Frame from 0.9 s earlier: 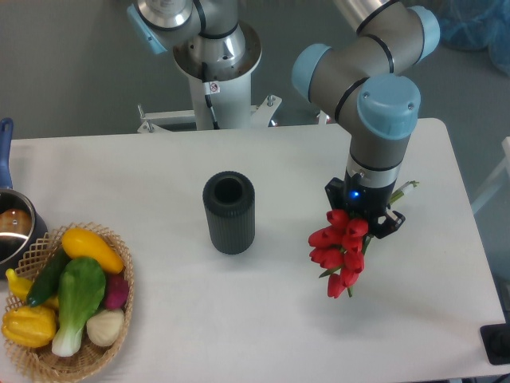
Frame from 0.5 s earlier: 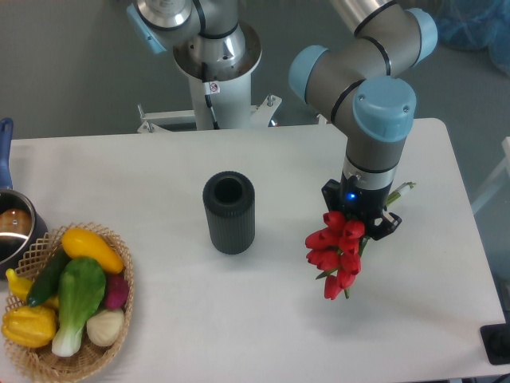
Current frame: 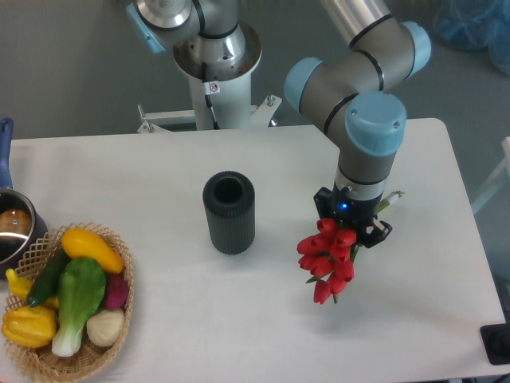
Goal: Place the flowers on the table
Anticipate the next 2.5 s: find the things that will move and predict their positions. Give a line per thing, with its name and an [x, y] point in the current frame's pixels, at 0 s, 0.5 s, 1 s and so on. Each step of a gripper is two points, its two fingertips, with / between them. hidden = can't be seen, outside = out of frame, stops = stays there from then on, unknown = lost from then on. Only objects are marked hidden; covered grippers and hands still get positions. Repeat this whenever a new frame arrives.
red tulip bouquet: [339, 245] [330, 251] [321, 257] [316, 261] stops
gripper: [357, 246]/[338, 234] [345, 248]/[325, 235] [339, 254]/[313, 236] [342, 258]/[306, 232] [348, 260]/[311, 234] [362, 258]/[324, 232]

